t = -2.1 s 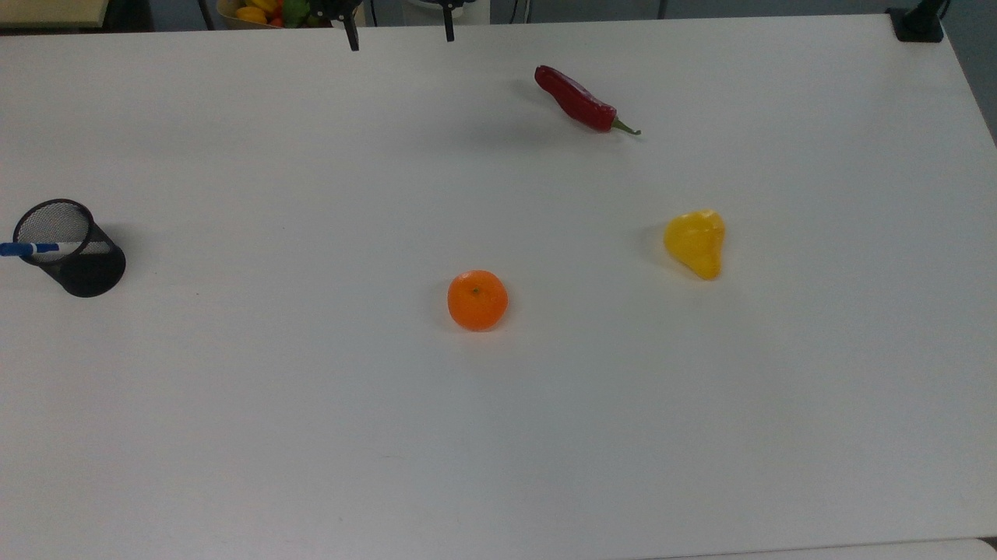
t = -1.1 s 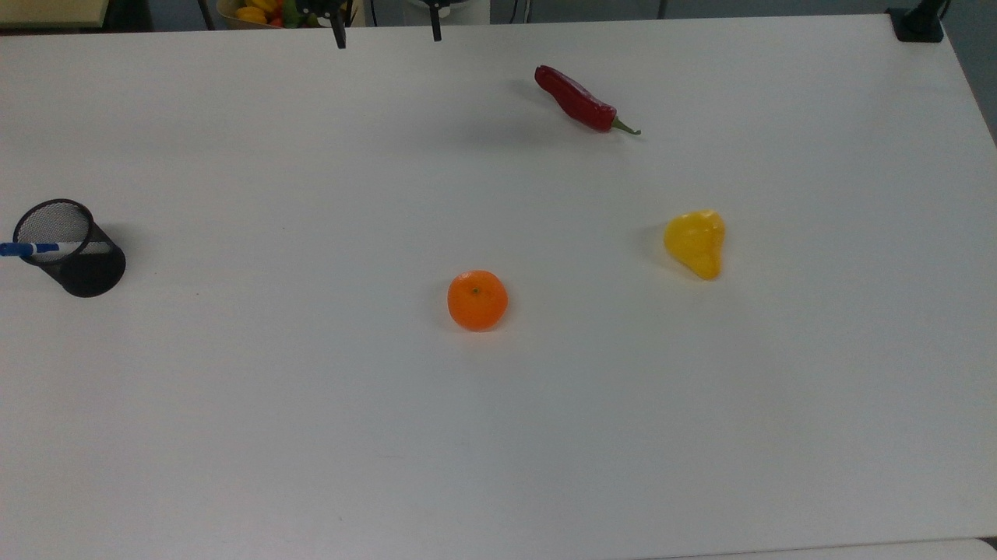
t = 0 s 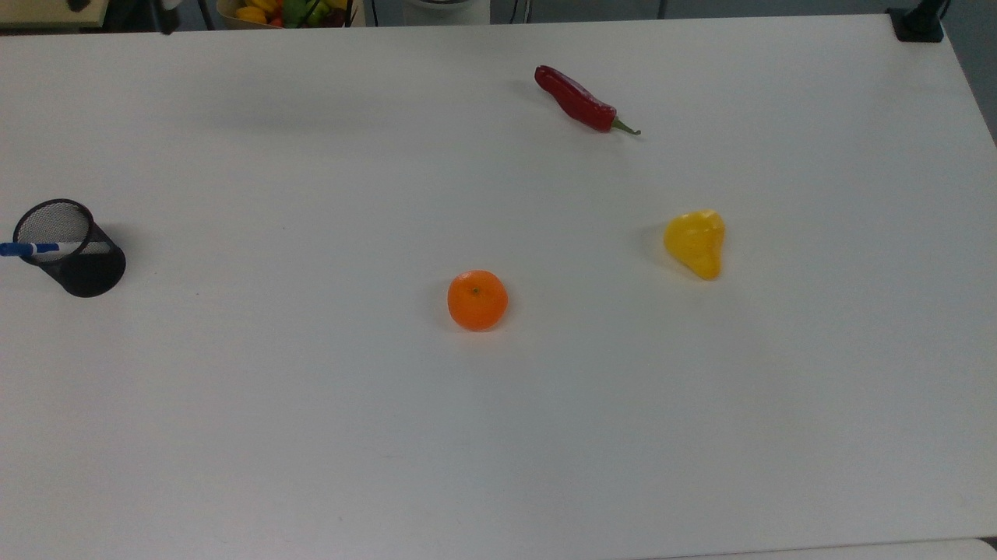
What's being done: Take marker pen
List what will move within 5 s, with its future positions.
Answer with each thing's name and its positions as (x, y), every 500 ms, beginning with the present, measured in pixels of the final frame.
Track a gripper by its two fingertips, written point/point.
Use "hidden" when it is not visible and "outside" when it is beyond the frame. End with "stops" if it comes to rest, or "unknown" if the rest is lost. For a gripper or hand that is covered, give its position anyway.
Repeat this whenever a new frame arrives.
blue and white marker pen: (48, 249) (48, 249) (48, 249) (48, 249) (48, 249) (48, 250) (44, 251) (23, 233) (10, 180) (51, 100) (234, 76)
gripper: (93, 10)/(173, 28) outside/(34, 96) outside/(11, 180) outside/(6, 230) outside/(24, 268) outside/(35, 289) (7, 273)/(15, 280) outside outside outside (202, 119)/(215, 122)

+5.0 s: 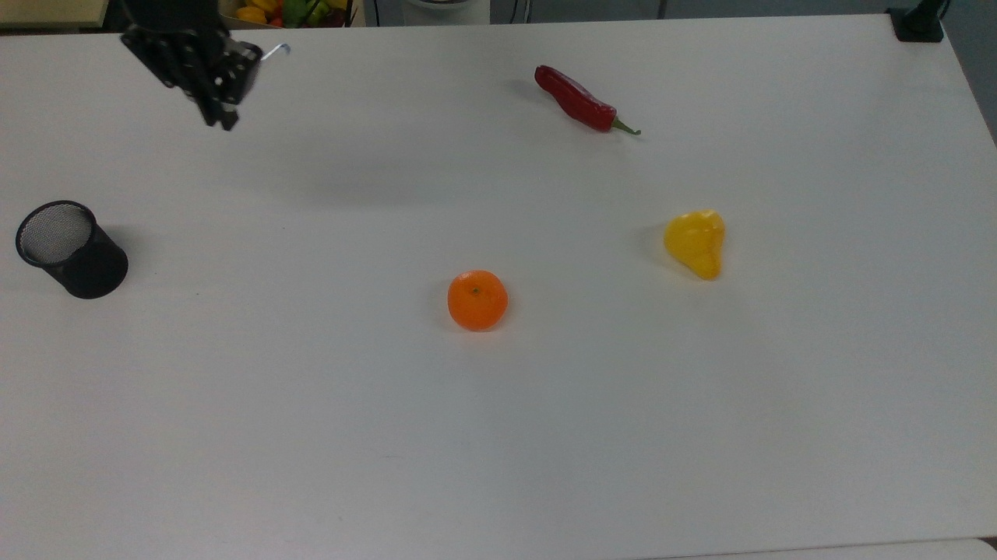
blue and white marker pen: (243, 75) (408, 115) hidden hidden hidden (544, 215) stops
gripper: (214, 120)/(227, 123) (395, 154)/(409, 154) (513, 189)/(525, 187) (542, 223)/(554, 222) (547, 242)/(560, 241) (523, 243)/(579, 241) (476, 207)/(548, 214) (434, 74)/(513, 81) outside outside (391, 32)/(470, 25)

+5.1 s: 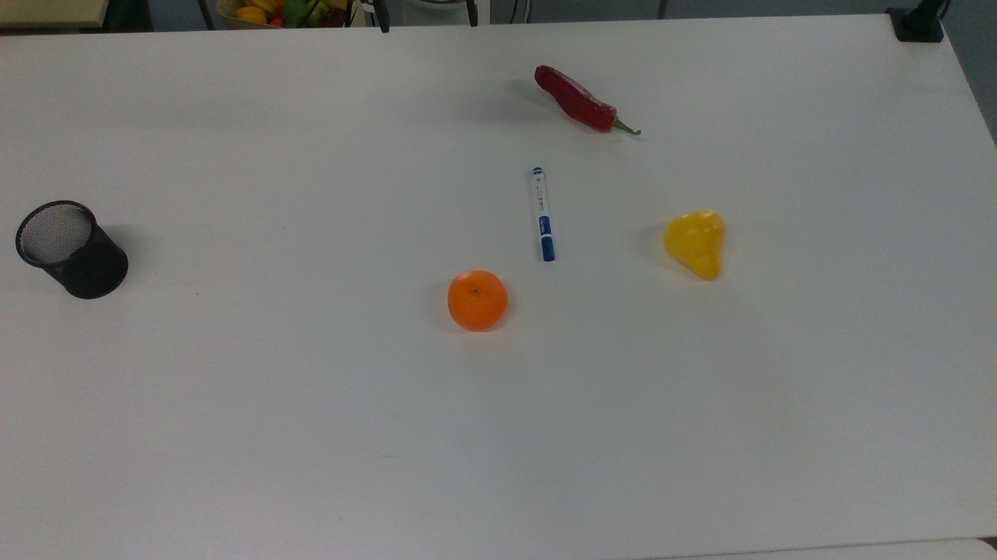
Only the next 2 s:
gripper: (391, 31)/(470, 24) (399, 24)/(477, 16) (376, 24)/(456, 17) (360, 23)/(441, 18) (388, 26)/(470, 18)

